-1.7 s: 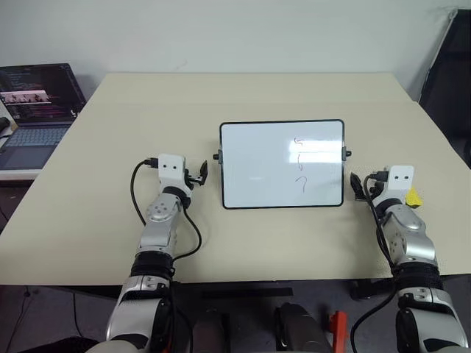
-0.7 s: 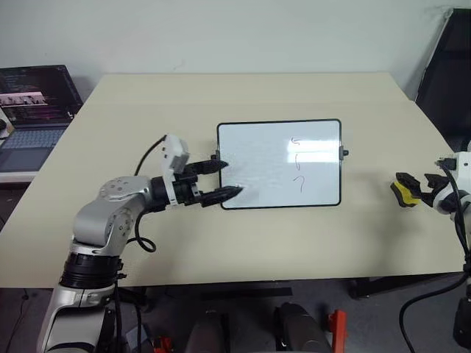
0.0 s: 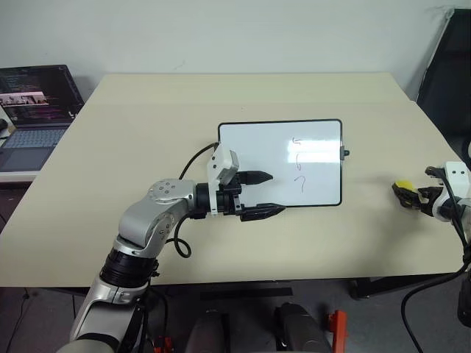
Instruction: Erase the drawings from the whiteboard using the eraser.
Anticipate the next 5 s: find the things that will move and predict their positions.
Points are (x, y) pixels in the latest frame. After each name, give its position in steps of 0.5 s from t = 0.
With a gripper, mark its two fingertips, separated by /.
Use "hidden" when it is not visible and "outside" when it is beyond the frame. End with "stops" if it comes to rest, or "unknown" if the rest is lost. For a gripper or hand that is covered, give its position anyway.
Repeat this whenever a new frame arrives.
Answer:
yellow and black eraser: (406, 194) (402, 171) (363, 142) (307, 122) (303, 131) (306, 135) (312, 137) (329, 147) (379, 160) (381, 146) (372, 142)
left gripper: (273, 177)/(286, 207) (258, 174)/(272, 202) (234, 165)/(249, 191) (210, 153)/(227, 179) (210, 150)/(227, 177) (209, 150)/(227, 178) (210, 150)/(228, 177) (208, 149)/(224, 176) (198, 150)/(214, 178) (205, 147)/(220, 176) (205, 145)/(221, 174)
right gripper: (392, 185)/(405, 183) (387, 162)/(400, 161) (349, 138)/(362, 132) (294, 126)/(306, 111) (293, 135)/(302, 121) (297, 140)/(306, 125) (302, 142)/(311, 128) (316, 151)/(326, 136) (361, 166)/(373, 150) (363, 153)/(375, 136) (353, 149)/(366, 132)

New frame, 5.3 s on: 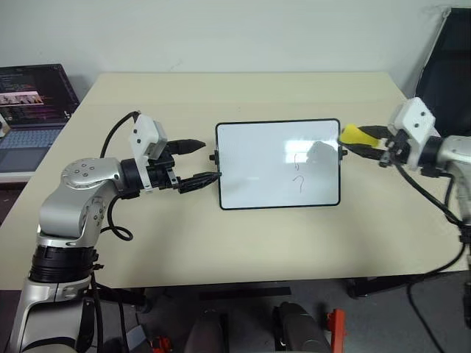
yellow and black eraser: (359, 138) (313, 143) (299, 170) (302, 172) (305, 174) (311, 149) (344, 139) (378, 143) (385, 150) (318, 164) (305, 177)
left gripper: (206, 144)/(222, 174) (213, 144)/(229, 174) (213, 146)/(229, 176) (215, 145)/(230, 175) (216, 143)/(232, 174) (216, 143)/(231, 174) (208, 141)/(223, 171) (196, 144)/(212, 174) (194, 148)/(210, 177) (203, 149)/(217, 179) (204, 149)/(218, 179)
right gripper: (341, 144)/(355, 127) (301, 148)/(311, 133) (289, 176)/(295, 160) (293, 178)/(298, 162) (297, 179)/(302, 164) (302, 155)/(308, 140) (331, 146)/(342, 129) (362, 150)/(374, 133) (367, 157)/(380, 140) (307, 170)/(315, 154) (296, 183)/(302, 167)

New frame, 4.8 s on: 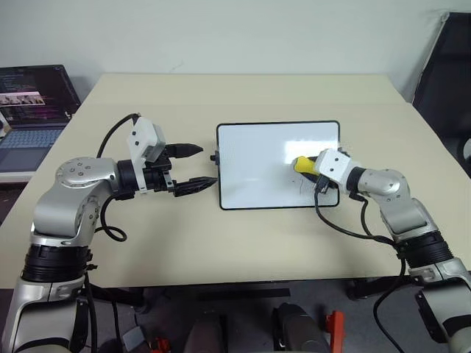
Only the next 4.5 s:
yellow and black eraser: (309, 167) (300, 191) (301, 199) (309, 187) (363, 140) (403, 139) (417, 179) (422, 195) hidden (427, 198)
left gripper: (204, 149)/(218, 179) (205, 149)/(219, 179) (207, 147)/(221, 178) (208, 146)/(223, 177) (228, 150)/(241, 181) (257, 156)/(270, 188) (285, 161)/(298, 194) (283, 155)/(298, 187) (152, 131)/(185, 132) (169, 162)/(205, 164)
right gripper: (300, 173)/(306, 157) (291, 198)/(296, 182) (293, 205)/(297, 189) (302, 193)/(306, 178) (350, 145)/(362, 131) (387, 140)/(404, 129) (402, 174)/(417, 169) (402, 186)/(429, 182) (369, 171)/(403, 168) (361, 168)/(397, 167)

